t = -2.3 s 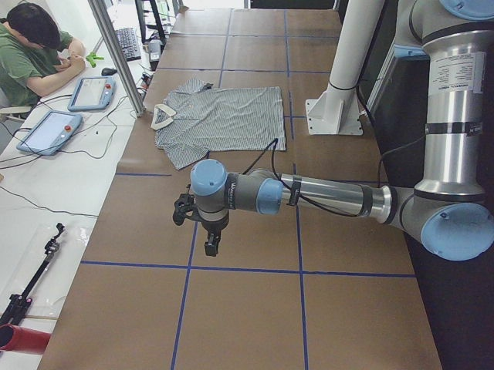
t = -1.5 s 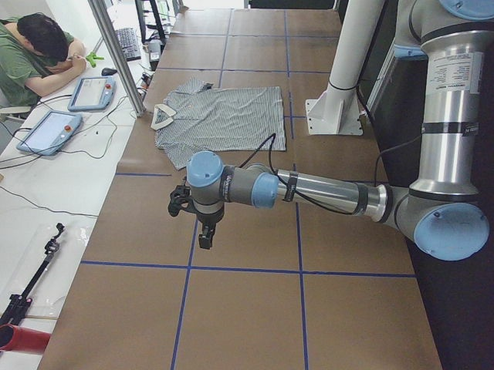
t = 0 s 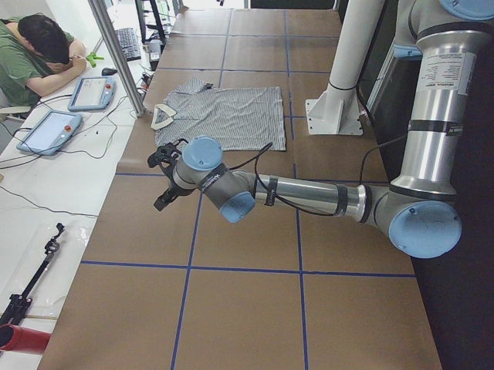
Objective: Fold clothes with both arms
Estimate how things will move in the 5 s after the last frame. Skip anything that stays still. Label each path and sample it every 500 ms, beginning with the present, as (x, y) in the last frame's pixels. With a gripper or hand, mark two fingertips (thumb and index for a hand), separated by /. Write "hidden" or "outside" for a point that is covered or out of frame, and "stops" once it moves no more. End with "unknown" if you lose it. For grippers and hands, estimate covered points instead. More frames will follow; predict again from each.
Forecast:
robot's right gripper: (222, 8)/(219, 5) (206, 22)/(205, 19) (198, 49)/(199, 43) (195, 65)/(196, 59) (194, 74)/(194, 68) (192, 79)/(193, 73) (194, 82)/(195, 77) stops

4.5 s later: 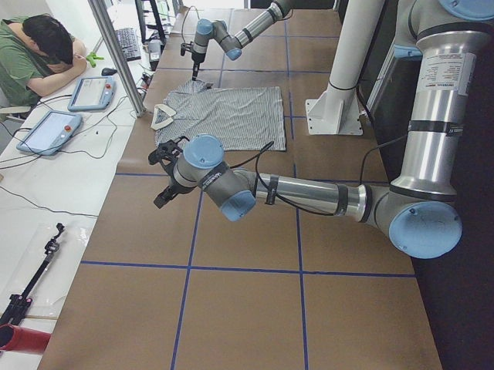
human hand on the right: (63, 62)/(50, 66) (63, 63)/(50, 68) (64, 63)/(51, 69) (66, 62)/(56, 69) stops
robot's left gripper: (162, 203)/(183, 186) (162, 203)/(183, 186) (163, 204)/(183, 186) (163, 204)/(183, 187) (163, 204)/(183, 187) (163, 204)/(183, 187) (155, 196)/(176, 179) (159, 174)/(176, 157) (167, 166)/(174, 151) (173, 168)/(176, 157) (175, 170)/(178, 160)
robot's right gripper: (195, 82)/(195, 78) (194, 80)/(194, 80) (192, 76)/(192, 76) (191, 85)/(191, 85) (189, 91)/(189, 91) (186, 95)/(189, 89) (177, 80)/(181, 69) (181, 49)/(182, 41) (187, 35)/(186, 28) stops

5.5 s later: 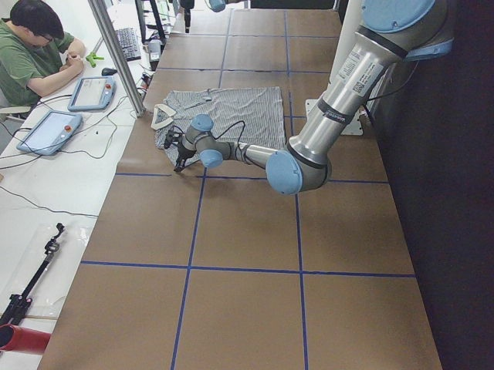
robot's left gripper: (176, 171)/(179, 163) (178, 167)/(179, 165) (177, 148)/(178, 148) (182, 126)/(182, 126) (184, 125)/(184, 122) (190, 119)/(194, 108) (211, 121)/(216, 108) (251, 134)/(253, 119) (277, 145)/(275, 134) (280, 150)/(278, 141) (281, 152)/(279, 144)
robot's right gripper: (188, 35)/(187, 28) (189, 35)/(188, 28) (189, 34)/(188, 27) (189, 34)/(189, 27) (190, 35)/(189, 28) (196, 40)/(196, 33) (222, 58)/(225, 52) (259, 74)/(262, 68) (265, 76)/(267, 70) stops

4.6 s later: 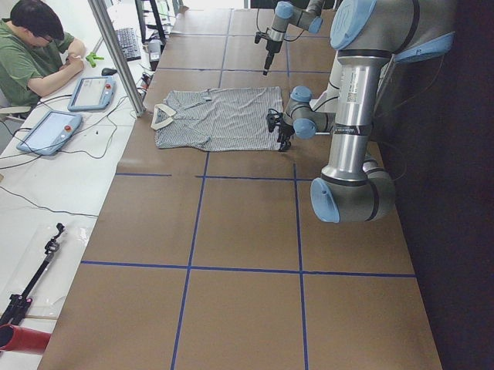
striped polo shirt: (220, 119) (220, 119) (220, 119) (220, 119) (220, 119) (220, 119) (220, 119) (220, 119) (225, 117) (235, 113) (242, 111)
human hand on the left: (71, 55)/(77, 55) (71, 55)/(77, 55) (71, 55)/(77, 55) (71, 55)/(77, 55) (71, 55)/(77, 55) (71, 55)/(77, 55) (71, 55)/(78, 55) (72, 55)/(78, 55) (65, 55)/(71, 55) (48, 55)/(53, 54) (33, 54)/(38, 53)
human hand on the right: (67, 59)/(61, 68) (67, 59)/(61, 68) (67, 59)/(61, 68) (67, 59)/(61, 68) (67, 59)/(61, 68) (67, 59)/(61, 68) (67, 59)/(61, 68) (67, 59)/(62, 68) (62, 57)/(57, 65) (51, 54)/(47, 57) (42, 52)/(38, 51)
robot's left gripper: (280, 151)/(279, 142) (281, 152)/(280, 144) (282, 150)/(281, 147) (282, 146)/(282, 146) (283, 144)/(283, 144) (283, 144)/(283, 143) (283, 143)/(283, 142) (283, 143)/(283, 142) (283, 141)/(283, 140) (298, 113)/(297, 113) (291, 96)/(291, 96)
robot's right gripper: (265, 76)/(267, 70) (265, 76)/(267, 70) (265, 76)/(267, 70) (266, 79)/(269, 72) (270, 87)/(273, 81) (274, 91)/(276, 85) (276, 92)/(278, 86) (277, 92)/(278, 87) (278, 89)/(278, 89) (284, 64)/(284, 64) (285, 43)/(285, 43)

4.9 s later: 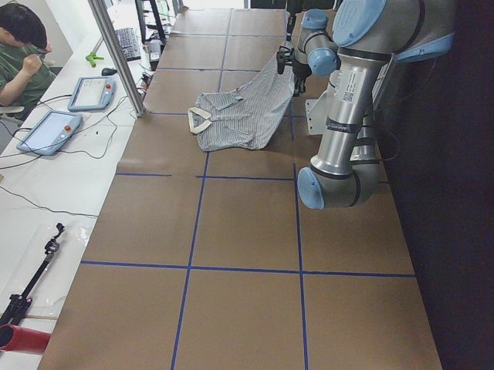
striped polo shirt: (244, 110) (231, 117) (228, 118) (226, 119) stops
human hand on the right: (42, 51)/(38, 51) (46, 56)/(42, 54) (46, 58)/(47, 59) (47, 59)/(52, 63) (48, 61)/(56, 67) (48, 62)/(56, 68) (49, 65)/(55, 71) stops
robot's left gripper: (294, 96)/(294, 96) (253, 100)/(253, 99) (221, 111)/(221, 111) (205, 128)/(205, 128) (199, 141)/(199, 141) (199, 146)/(201, 139) (206, 145)/(213, 132) (232, 149)/(235, 134) (249, 149)/(249, 139) (256, 149)/(256, 141) (258, 150)/(257, 143)
robot's right gripper: (288, 42)/(288, 42) (254, 47)/(254, 46) (220, 54)/(220, 54) (202, 73)/(202, 73) (201, 84)/(201, 83) (201, 87)/(203, 83) (198, 77)/(200, 68) (200, 74)/(201, 66) (201, 72)/(202, 64) stops

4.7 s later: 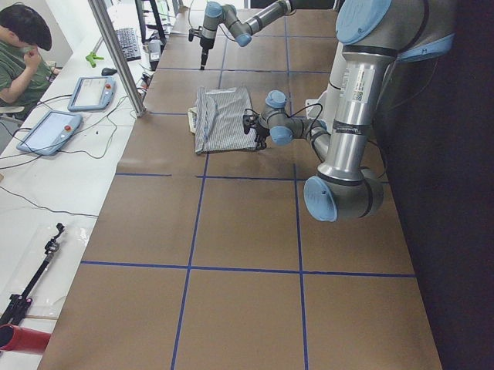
striped polo shirt: (225, 120) (225, 120) (225, 120) (225, 120) (224, 120) (218, 123) (207, 130) (198, 139) (196, 142) stops
robot's left gripper: (257, 150)/(256, 142) (258, 149)/(257, 142) (256, 150)/(255, 143) (256, 150)/(255, 144) (254, 147)/(254, 147) (238, 152)/(238, 151) (196, 164)/(196, 164) (162, 172)/(162, 171) (149, 177)/(155, 170) (147, 180)/(158, 167) (147, 180)/(158, 167)
robot's right gripper: (203, 71)/(204, 63) (203, 71)/(204, 63) (203, 71)/(204, 63) (203, 71)/(204, 63) (203, 71)/(204, 63) (203, 71)/(204, 63) (203, 71)/(204, 63) (203, 72)/(204, 64) (198, 78)/(201, 71) (189, 95)/(196, 89) (188, 109)/(196, 104)

